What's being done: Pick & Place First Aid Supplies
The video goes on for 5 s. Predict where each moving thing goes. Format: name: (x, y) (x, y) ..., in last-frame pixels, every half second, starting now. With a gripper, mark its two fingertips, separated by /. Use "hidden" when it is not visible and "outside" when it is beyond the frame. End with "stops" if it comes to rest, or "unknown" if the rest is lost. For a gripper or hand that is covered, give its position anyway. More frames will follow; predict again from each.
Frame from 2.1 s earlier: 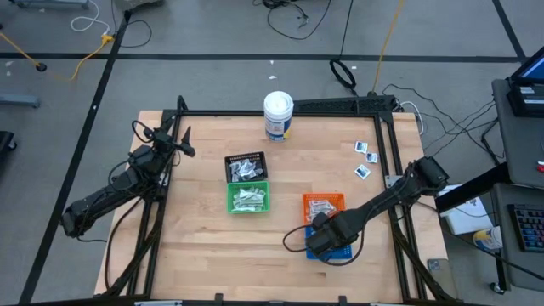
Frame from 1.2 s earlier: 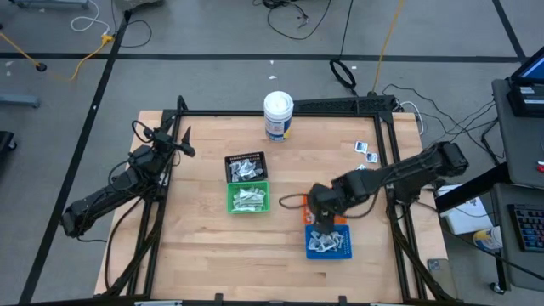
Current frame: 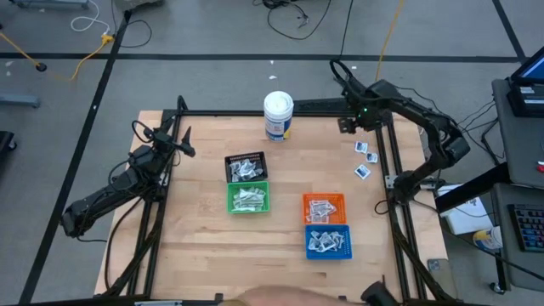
robot's right gripper: (354, 133)/(367, 131) (355, 141)/(368, 140) (354, 146)/(364, 147) (359, 148)/(359, 148) (353, 145)/(359, 146) (355, 145)/(362, 147) (359, 150)/(362, 150) (361, 151)/(361, 151) (354, 144)/(354, 144) (344, 167)/(344, 167) (333, 210)/(333, 210)

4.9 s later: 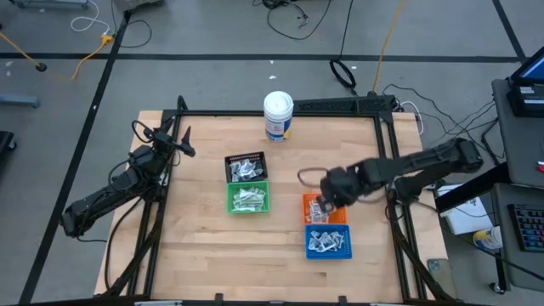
blue and white wipe packet: hidden (362, 172) (362, 172) (362, 172) hidden (362, 172) (362, 172) (361, 172) (360, 174) (357, 173) (352, 168)
robot's right gripper: (335, 201)/(335, 201) (325, 238)/(325, 238) (321, 247)/(323, 246) (314, 231)/(323, 221) (312, 188)/(320, 177) (342, 164)/(352, 155) (349, 159)/(361, 154) (349, 169)/(361, 167) (350, 173)/(361, 172) (353, 173)/(353, 173) (351, 165)/(351, 165)

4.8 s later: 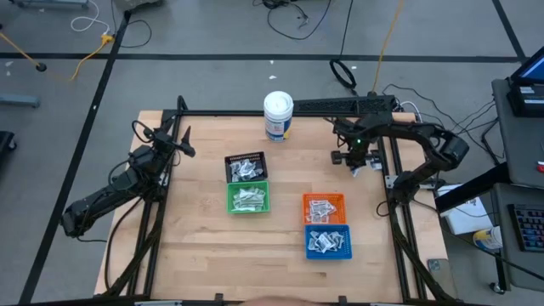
blue and white wipe packet: (355, 170) (346, 164) hidden hidden hidden hidden hidden (321, 240) stops
robot's right gripper: (354, 169)/(354, 169) (345, 162)/(345, 162) (333, 196)/(333, 196) (330, 237)/(330, 237) (327, 243)/(328, 242) (322, 243)/(327, 235) (319, 220)/(321, 206) (316, 175)/(324, 165) (329, 140)/(343, 140) (350, 142)/(363, 148) (372, 154)/(379, 166)

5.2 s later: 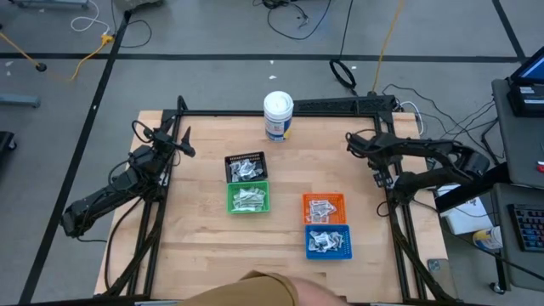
blue and white wipe packet: hidden hidden (371, 156) hidden hidden (333, 231) hidden hidden hidden (326, 236) (326, 236)
robot's right gripper: (376, 159)/(382, 171) (375, 162)/(377, 166) (356, 150)/(356, 150) (343, 151)/(343, 151) (332, 184)/(332, 184) (336, 230)/(336, 230) (327, 238)/(327, 238) (326, 246)/(325, 239) (318, 225)/(320, 205) (318, 171)/(327, 156) (338, 137)/(351, 126)

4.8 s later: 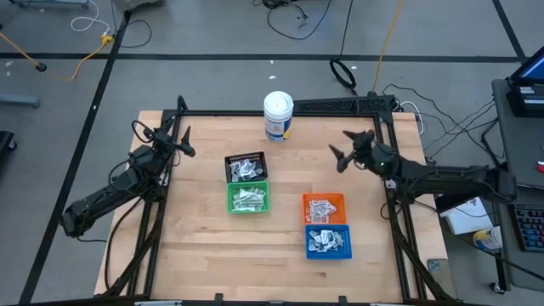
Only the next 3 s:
robot's right gripper: (329, 143)/(342, 131) (346, 134)/(361, 124) (352, 134)/(366, 125) (359, 130)/(373, 121) stops

